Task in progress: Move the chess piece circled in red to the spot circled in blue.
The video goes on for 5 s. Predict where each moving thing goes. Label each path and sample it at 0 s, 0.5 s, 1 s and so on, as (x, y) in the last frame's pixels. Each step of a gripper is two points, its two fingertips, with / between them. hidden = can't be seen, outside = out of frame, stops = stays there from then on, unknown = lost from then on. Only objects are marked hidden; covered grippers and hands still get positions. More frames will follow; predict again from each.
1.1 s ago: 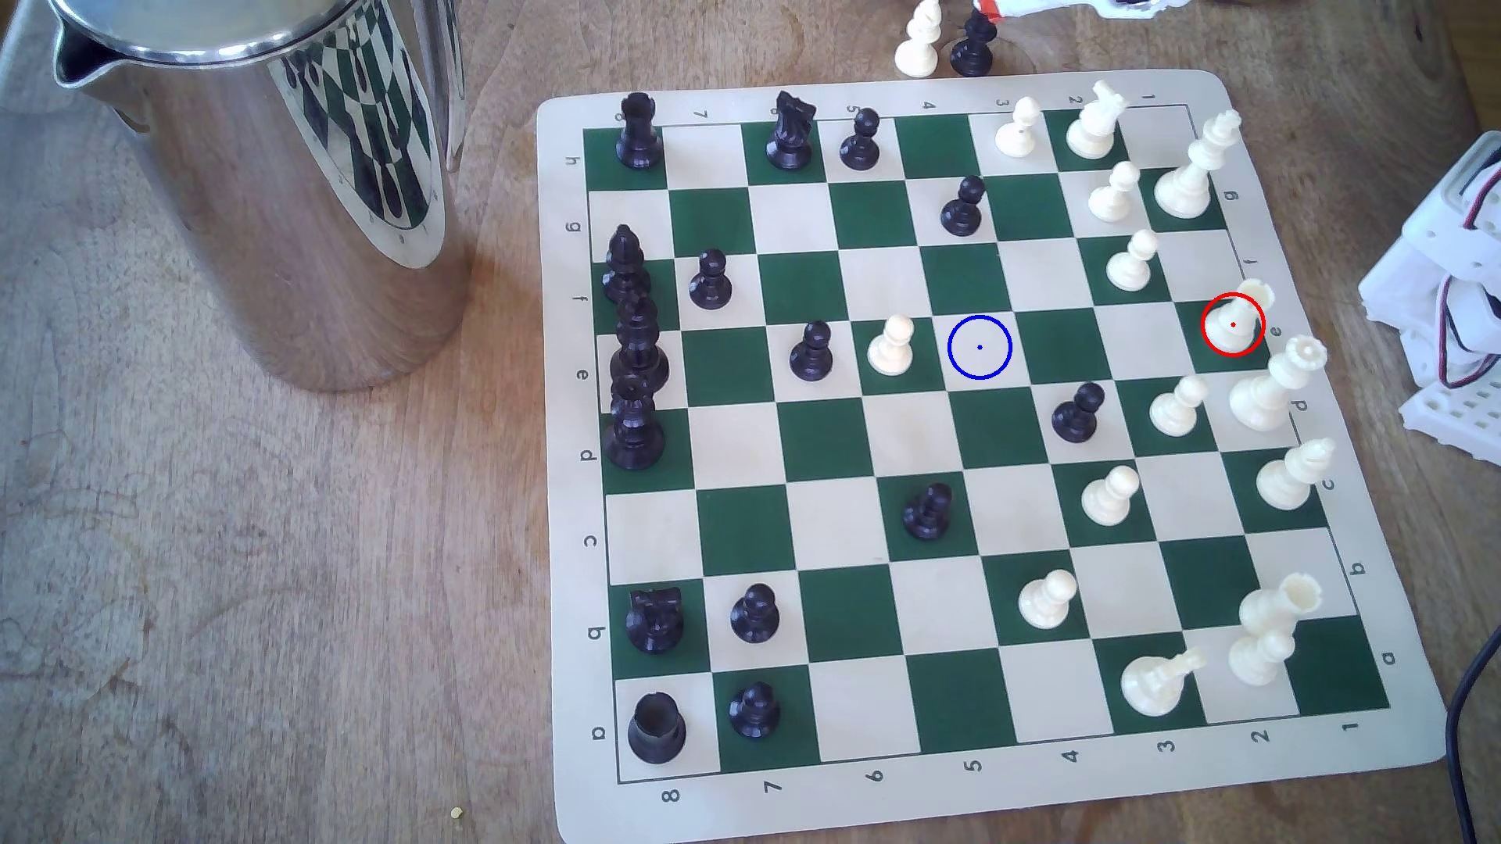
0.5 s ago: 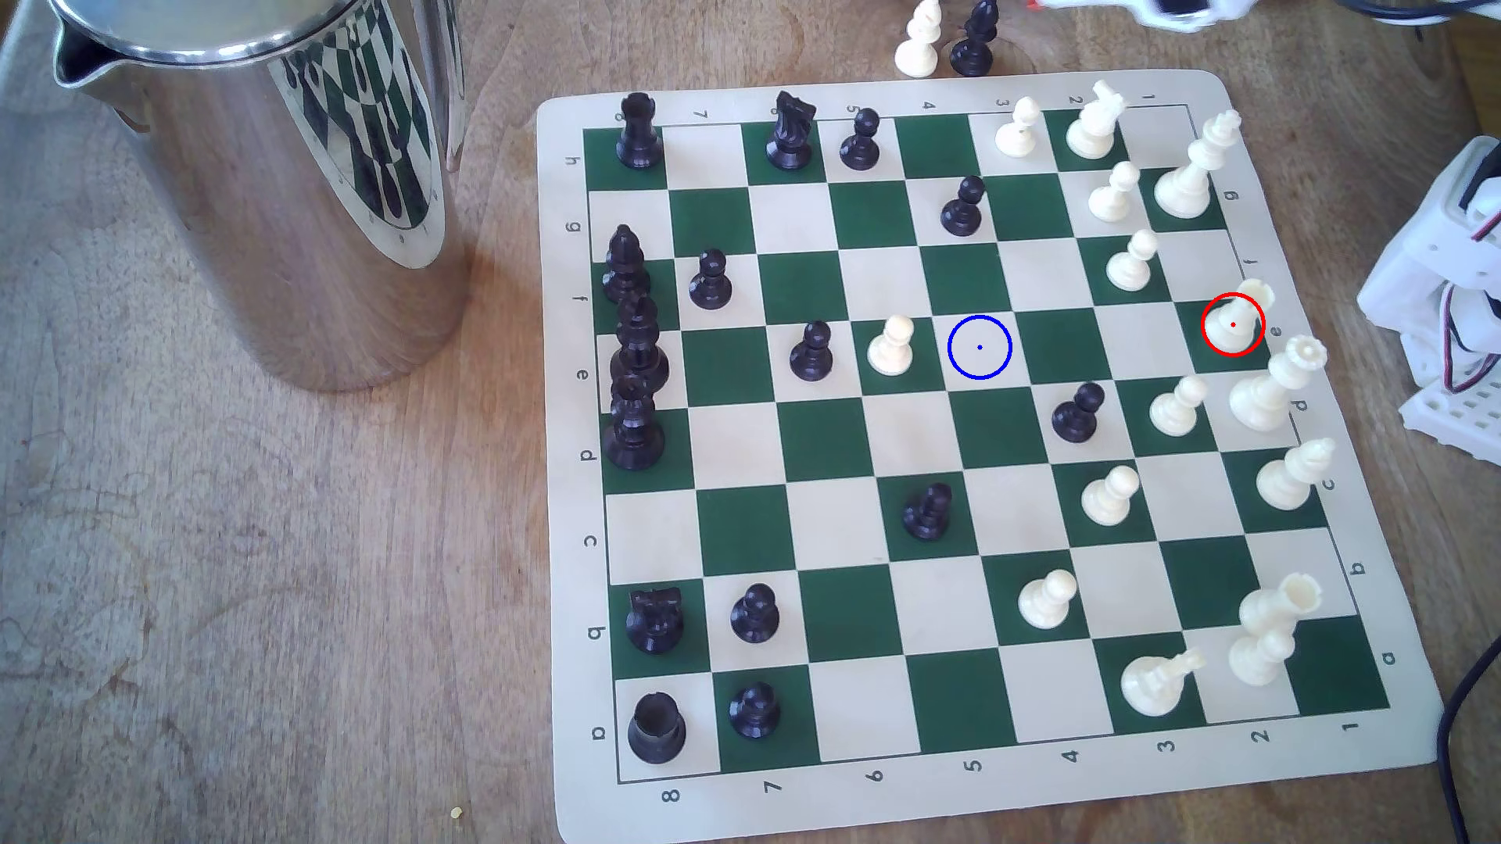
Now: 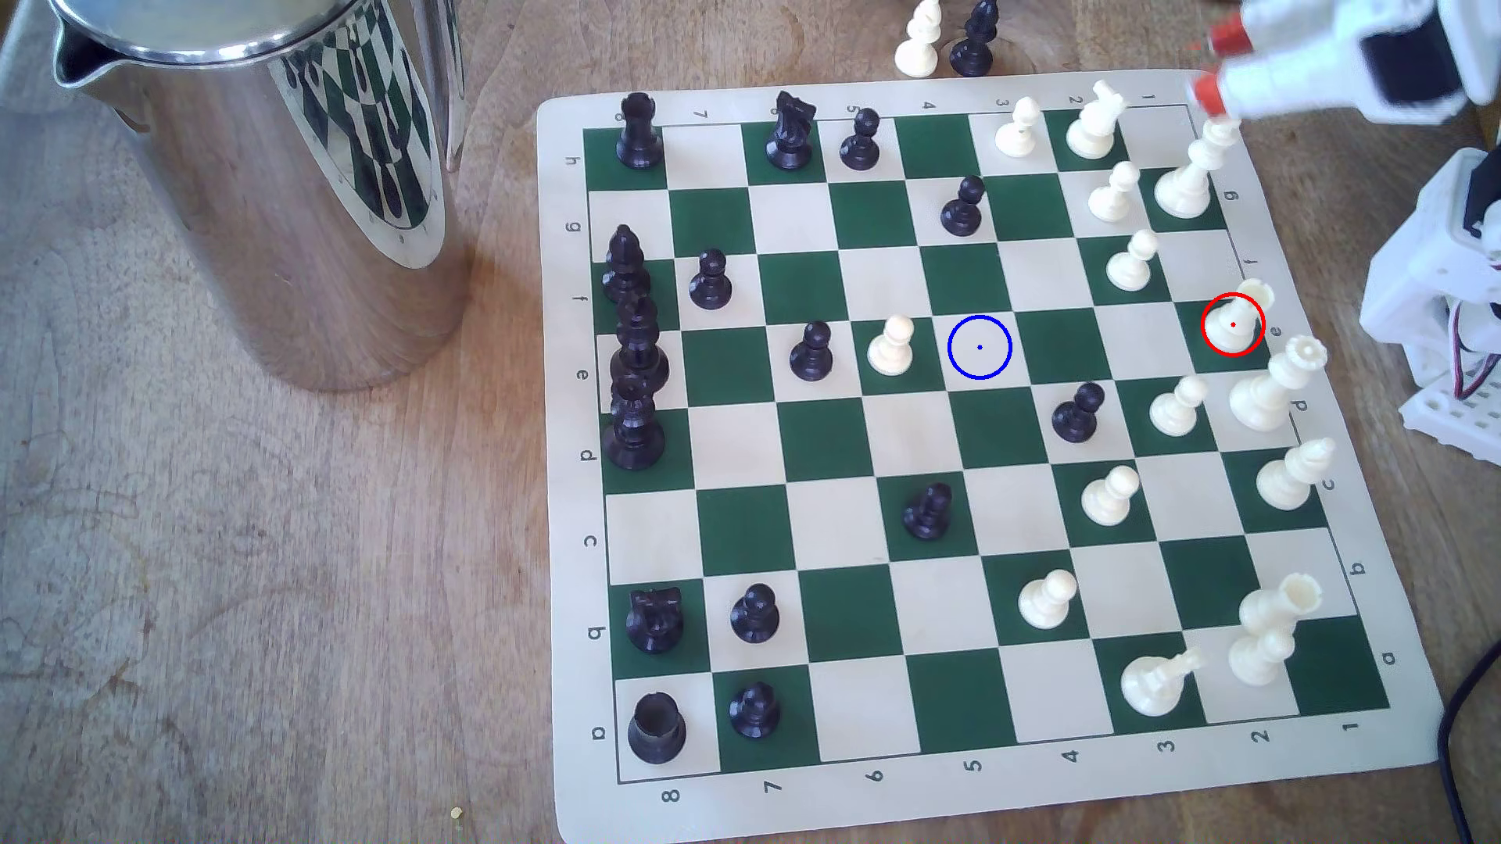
white rook: (1238, 316) (1238, 316) (1238, 316) (1238, 316) (1238, 316) (1238, 316) (1238, 316) (1238, 316) (1243, 316) (1264, 297) (1246, 236)
gripper: (1205, 82)/(1215, 52) (1348, 248)/(1343, 217) (1346, 277)/(1340, 243) (1240, 263)/(1245, 219) (1275, 289)/(1283, 236) (1241, 294)/(1249, 244) (1245, 311)/(1250, 263) (1236, 320)/(1240, 289) (1240, 325)/(1242, 311) (1271, 316)/(1271, 303) (1255, 235)/(1255, 221)

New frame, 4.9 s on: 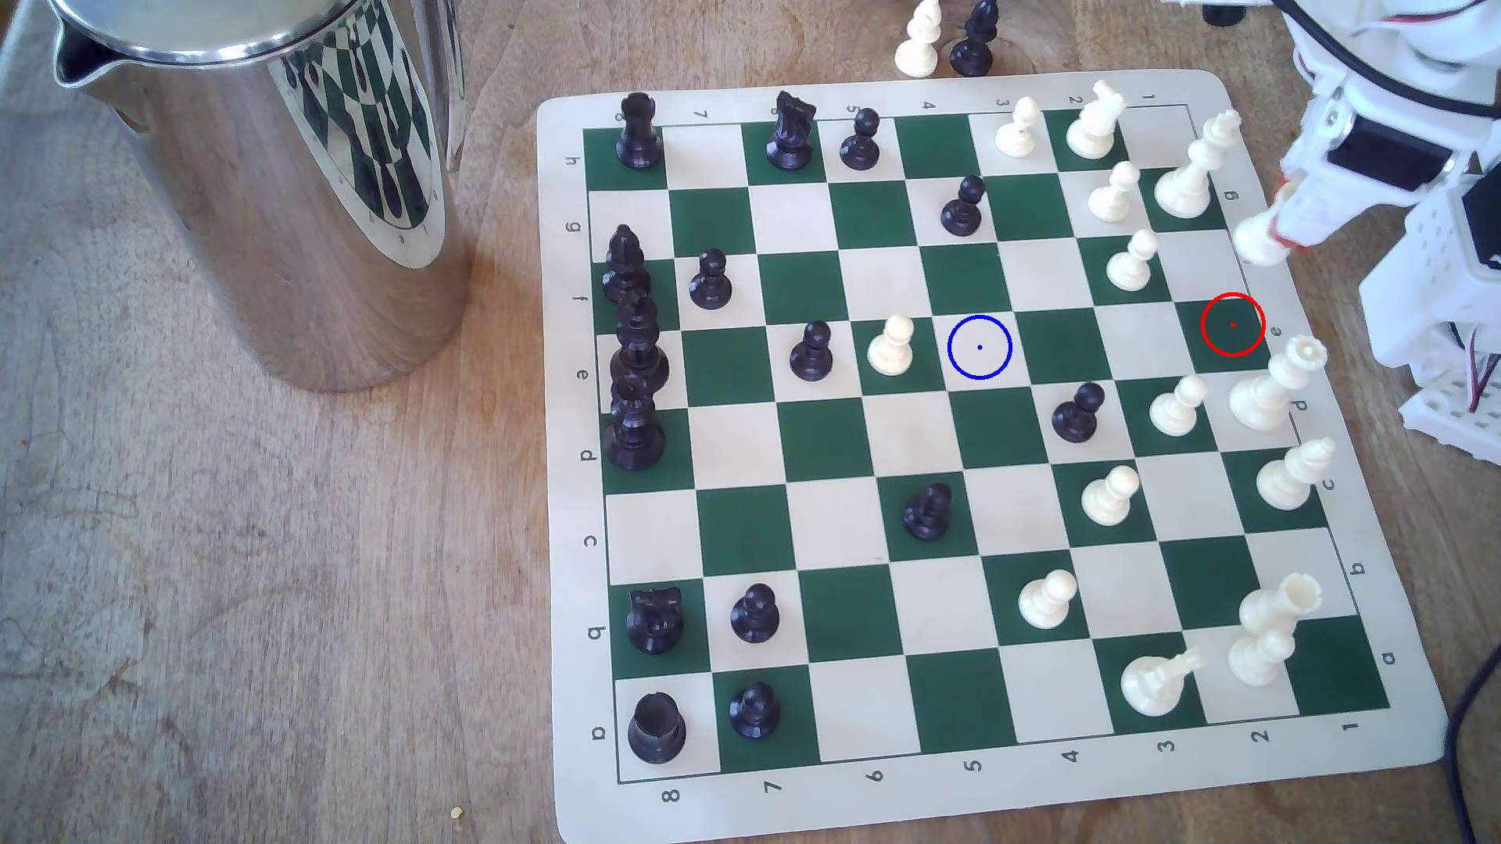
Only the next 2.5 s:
white rook: (1271, 230) (1146, 263) (1055, 301) (987, 342) stops
gripper: (1280, 242)/(1280, 229) (1149, 270)/(1149, 256) (1036, 308)/(1037, 294) (1000, 360)/(1000, 346) (985, 346)/(985, 333) (986, 347)/(989, 302)

